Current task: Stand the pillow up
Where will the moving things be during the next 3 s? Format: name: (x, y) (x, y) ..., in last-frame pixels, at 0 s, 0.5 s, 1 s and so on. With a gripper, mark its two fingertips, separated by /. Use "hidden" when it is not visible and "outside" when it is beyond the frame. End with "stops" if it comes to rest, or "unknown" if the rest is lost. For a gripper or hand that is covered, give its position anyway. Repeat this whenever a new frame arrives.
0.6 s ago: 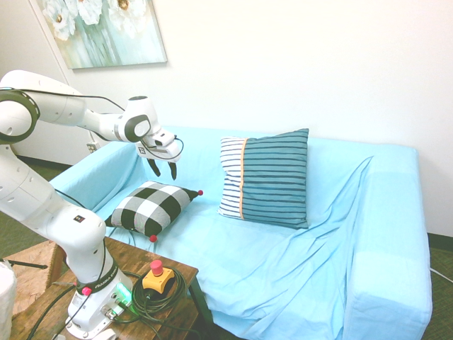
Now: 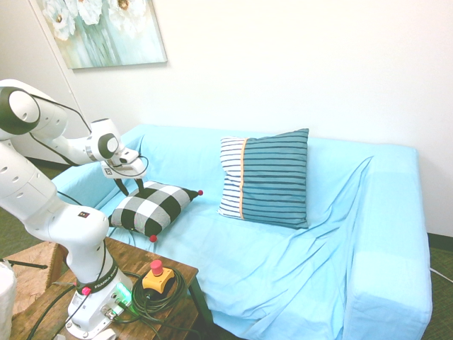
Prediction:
black and white checkered pillow: (151, 208) (151, 208) (151, 208) (152, 207) (159, 196) (171, 178) (181, 171)
gripper: (146, 193)/(132, 193) (123, 221)/(109, 221) (130, 235)/(117, 232) (138, 238)/(127, 234) (150, 212)/(139, 209) (168, 168)/(156, 166) (173, 154)/(161, 152)

